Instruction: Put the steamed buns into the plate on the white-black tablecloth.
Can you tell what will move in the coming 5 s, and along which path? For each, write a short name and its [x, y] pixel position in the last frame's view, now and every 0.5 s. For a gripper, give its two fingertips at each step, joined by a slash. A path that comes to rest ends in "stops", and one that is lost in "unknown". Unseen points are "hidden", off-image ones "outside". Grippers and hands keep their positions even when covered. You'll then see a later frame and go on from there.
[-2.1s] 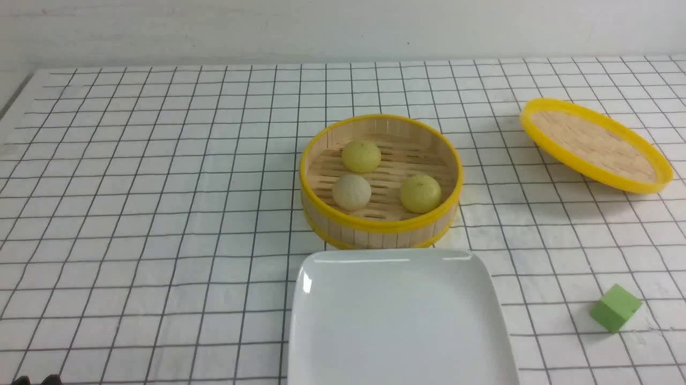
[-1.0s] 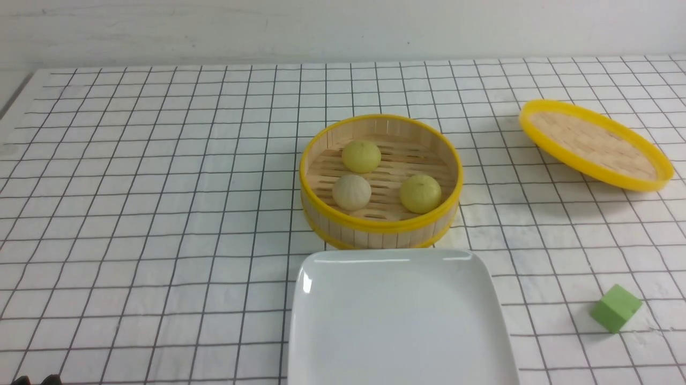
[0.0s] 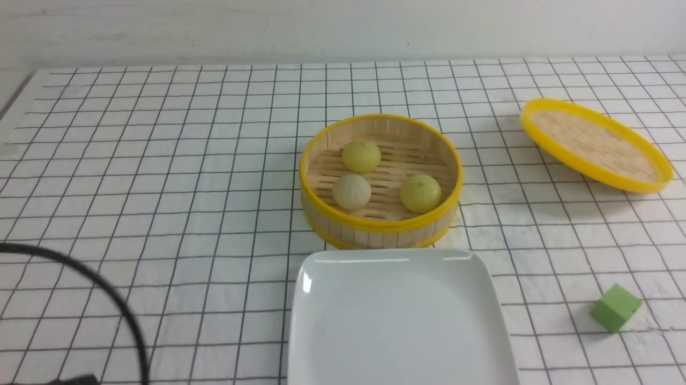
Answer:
yellow steamed bun: [420, 194] [420, 194] [420, 194] [442, 170] [450, 254] [449, 319] stops
white steamed bun: [352, 192] [352, 192] [352, 192] [352, 192] [352, 192] [352, 192] [352, 192] [352, 192] [352, 192] [346, 181] [325, 173]
robot's left gripper: outside outside outside outside outside outside [135, 345]/[136, 344] [268, 206]/[269, 206] [334, 169]/[362, 173] [350, 178]/[352, 178] [321, 181]/[324, 181]
robot's right gripper: outside [547, 303]/[551, 303] [421, 179]/[445, 171] [428, 168]/[430, 168] [449, 285]/[453, 284] [459, 275]/[494, 266] outside outside outside stops

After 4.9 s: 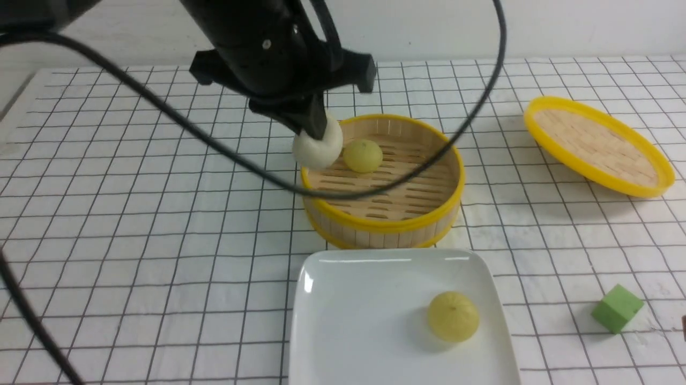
white steamed bun: [317, 142] [357, 297] [355, 301] [355, 303] [355, 303] [355, 303] [355, 303] hidden hidden hidden hidden
yellow steamed bun: [361, 156] hidden [361, 156] [361, 156] [363, 159] [356, 201] [343, 267] [369, 365] [374, 366] [370, 364] [369, 364]
robot's left gripper: [317, 135]/[320, 136] [351, 283]/[368, 287] [364, 122]/[405, 127] [356, 136]/[357, 135] [343, 147]/[377, 142] [362, 135]/[363, 135] [330, 86]/[332, 86] [376, 358]/[382, 360] [365, 342]/[408, 359] [379, 328]/[397, 335] [383, 335]/[383, 335]
robot's right gripper: outside outside [685, 329]/outside [684, 328]/outside [681, 328]/outside [681, 328]/outside [680, 329]/outside [680, 328]/outside outside outside outside

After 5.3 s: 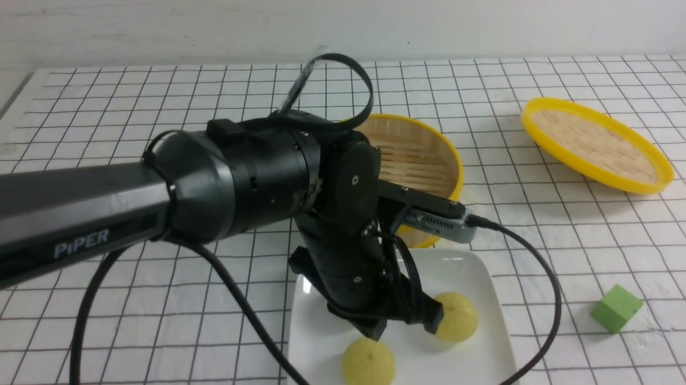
robot's left gripper: [378, 330]/[378, 330] [379, 310]/[379, 310] [355, 220]/[355, 220] [204, 208]/[205, 208] [258, 280]/[259, 281] [267, 274]/[269, 274] [151, 289]/[154, 290] [41, 376]/[46, 376] outside outside outside

